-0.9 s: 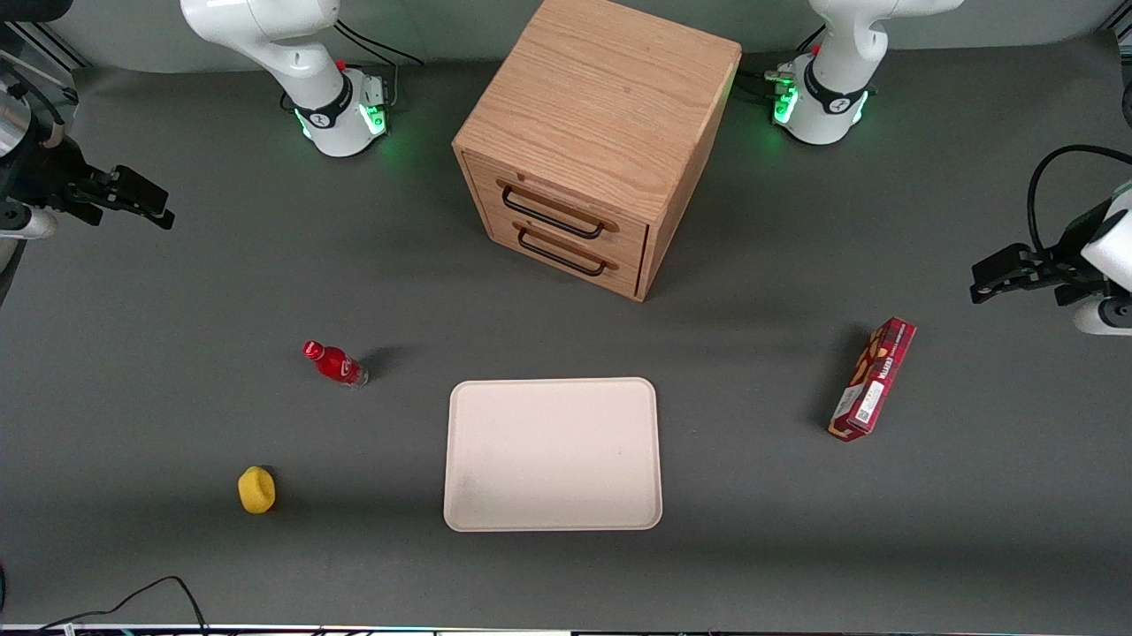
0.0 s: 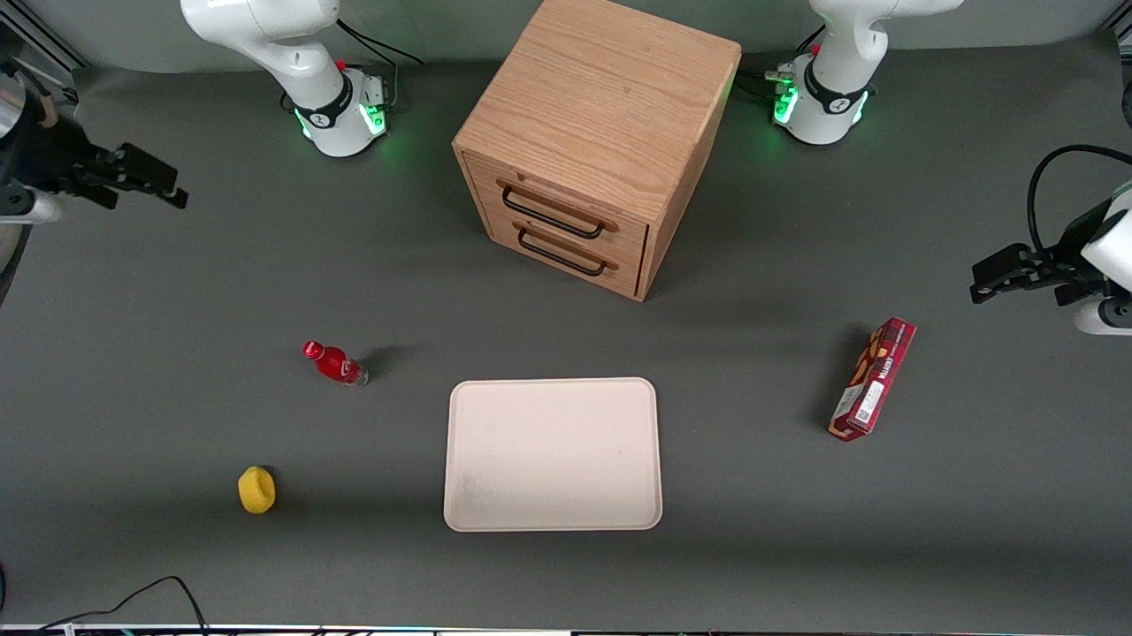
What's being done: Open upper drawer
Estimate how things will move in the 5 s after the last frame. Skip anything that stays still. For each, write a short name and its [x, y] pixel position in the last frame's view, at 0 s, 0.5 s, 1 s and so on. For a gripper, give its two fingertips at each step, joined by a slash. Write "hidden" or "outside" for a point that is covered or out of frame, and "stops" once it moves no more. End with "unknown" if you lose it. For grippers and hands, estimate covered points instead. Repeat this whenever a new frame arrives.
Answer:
wooden upper drawer with black handle: [585, 148] [585, 148] [585, 148] [585, 148] [585, 148] [585, 149] [584, 152] [553, 208] [528, 256] [522, 269] [522, 269]
gripper: [122, 203]/[186, 202] [313, 189]/[375, 159] [439, 227]/[475, 173] [511, 245]/[539, 195] [526, 251]/[552, 203] [528, 262]/[553, 216] [530, 269]/[554, 223] [495, 339]/[523, 293] [449, 385]/[473, 335] [389, 428]/[424, 369] [216, 319]/[283, 275]

